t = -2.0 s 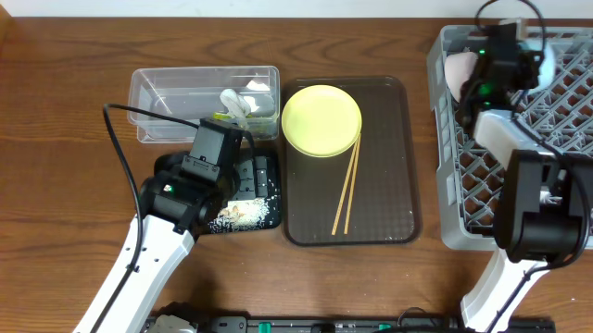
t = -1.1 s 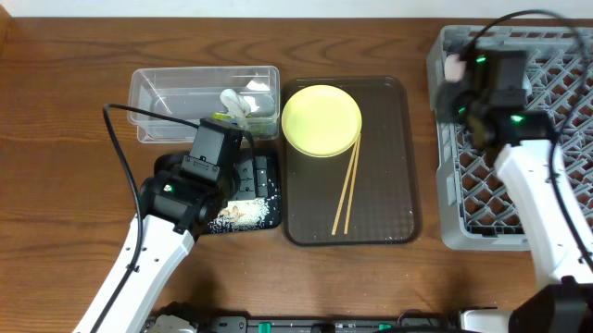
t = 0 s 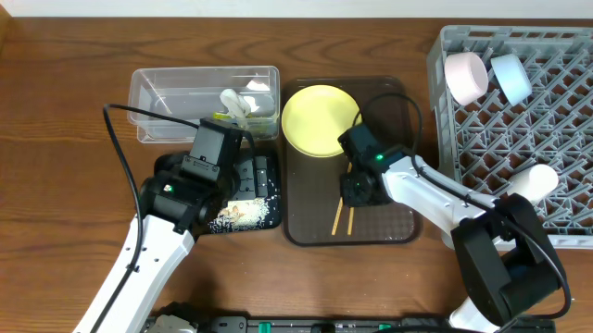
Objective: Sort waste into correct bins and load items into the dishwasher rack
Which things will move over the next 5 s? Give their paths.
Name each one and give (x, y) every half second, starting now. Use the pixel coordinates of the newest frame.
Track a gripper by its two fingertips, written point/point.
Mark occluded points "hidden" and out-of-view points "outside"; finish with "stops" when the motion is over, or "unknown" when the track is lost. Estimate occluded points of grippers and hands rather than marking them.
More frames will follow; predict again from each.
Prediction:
wooden chopstick: (354, 184) (382, 181) (440, 143) hidden hidden hidden (461, 164) stops
wooden chopstick: (346, 186) (346, 186) (346, 186) (346, 186) (346, 186) (349, 187) (365, 184) (411, 159) (452, 153) (461, 167) (461, 167)
robot's right gripper: (354, 198)/(363, 198) (381, 200)/(381, 200) (435, 155)/(435, 155) (458, 162)/(472, 163) (427, 129)/(444, 130) (345, 175)/(362, 174) (355, 194)/(355, 194) (404, 165)/(404, 165) (467, 153)/(467, 153) (460, 141)/(468, 142) (384, 112)/(398, 111)

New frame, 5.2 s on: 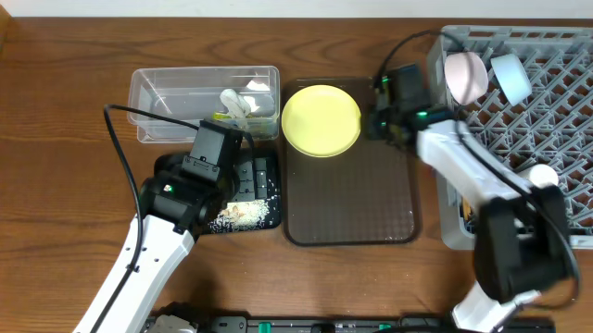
yellow plate: (322, 121) (330, 134) (385, 134) (471, 124) (533, 122) (509, 130) (503, 130) stops
robot's left gripper: (217, 174)/(262, 173) (217, 174)/(262, 174) (217, 175)/(261, 175) (217, 175)/(261, 175) (217, 175)/(261, 175) (217, 175)/(262, 175) (220, 164)/(264, 167) (203, 204)/(249, 209) (174, 212)/(224, 216) (169, 213)/(219, 217) (169, 213)/(219, 217)
robot's right gripper: (362, 120)/(375, 120) (361, 138)/(361, 138) (422, 113)/(422, 113) (564, 93)/(564, 93) (577, 110)/(577, 110) (511, 115)/(534, 113) (468, 115)/(507, 113) (436, 159)/(484, 161) (439, 195)/(490, 195) (437, 205)/(488, 205) (441, 201)/(492, 201)

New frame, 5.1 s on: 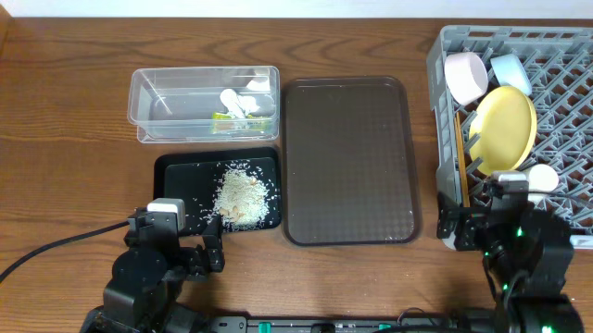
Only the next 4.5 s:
robot's left gripper: (169, 213)/(219, 217) (169, 213)/(219, 217) (169, 213)/(219, 217) (169, 213)/(219, 217) (169, 215)/(219, 219) (156, 205)/(203, 199) (168, 187)/(214, 187) stops
robot's right gripper: (441, 194)/(494, 193) (435, 189)/(489, 183) (428, 192)/(478, 188) stops

